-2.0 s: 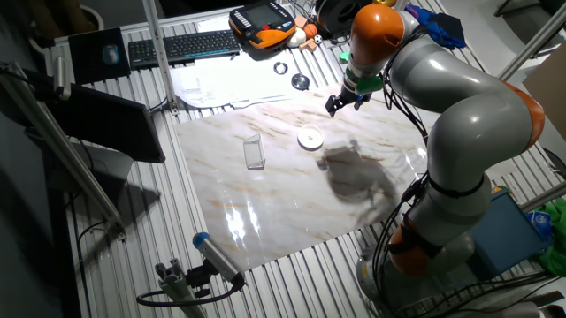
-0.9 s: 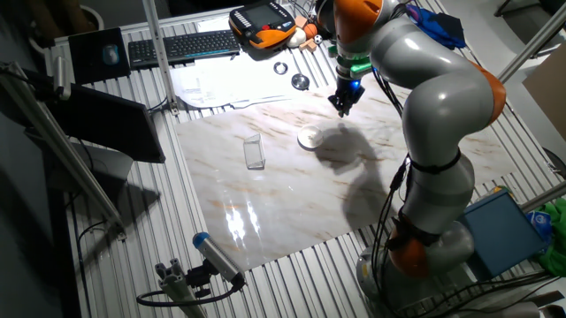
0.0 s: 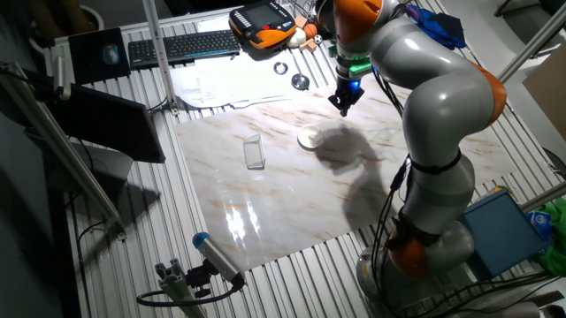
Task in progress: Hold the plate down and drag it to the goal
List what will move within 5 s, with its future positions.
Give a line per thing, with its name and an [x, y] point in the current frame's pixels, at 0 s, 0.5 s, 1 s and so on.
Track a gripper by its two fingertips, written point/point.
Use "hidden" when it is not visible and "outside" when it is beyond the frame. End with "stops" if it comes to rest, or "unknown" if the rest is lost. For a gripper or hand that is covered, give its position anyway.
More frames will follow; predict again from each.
gripper: [342, 116]/[342, 116] [341, 116]/[341, 116] [341, 115]/[341, 115] [339, 114]/[339, 114] [334, 115]/[334, 115] [328, 122]/[328, 122] [318, 135]/[318, 135] [309, 141]/[309, 141] [305, 141]/[305, 141] [302, 142]/[302, 142] [300, 142]/[300, 142]

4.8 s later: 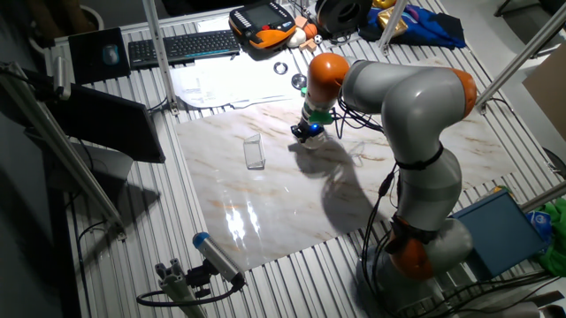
small white round plate: [310, 137] [309, 138] [306, 139] [304, 140] [304, 140] [304, 140] [304, 141] stops
gripper: [301, 142]/[301, 142] [298, 142]/[298, 142] [295, 144]/[295, 144] [292, 144]/[292, 144] [294, 141]/[294, 141] [296, 143]/[296, 143] [293, 145]/[293, 145] stops

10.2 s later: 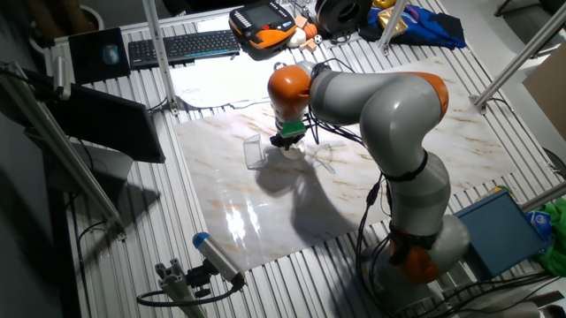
small white round plate: [294, 147] [293, 147] [292, 147] [289, 147] [285, 148] [282, 148] stops
gripper: [286, 149]/[286, 149] [283, 151]/[283, 151] [282, 150]/[282, 150] [279, 150]/[279, 150] [275, 152]/[275, 152] [273, 152]/[273, 152] [272, 152]/[272, 152] [284, 146]/[284, 146] [295, 145]/[295, 145] [296, 144]/[296, 144] [292, 147]/[292, 147]

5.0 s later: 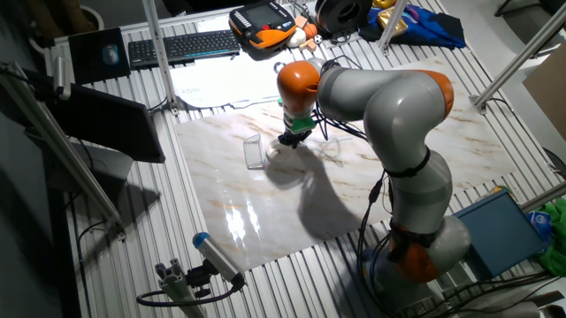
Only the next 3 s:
small white round plate: [279, 150] [273, 151] [268, 152] [263, 153] [258, 154] stops
gripper: [292, 147]/[292, 147] [287, 149]/[287, 149] [282, 150]/[282, 150] [278, 151]/[278, 151] [275, 152]/[275, 152] [277, 149]/[277, 149] [290, 144]/[290, 144]

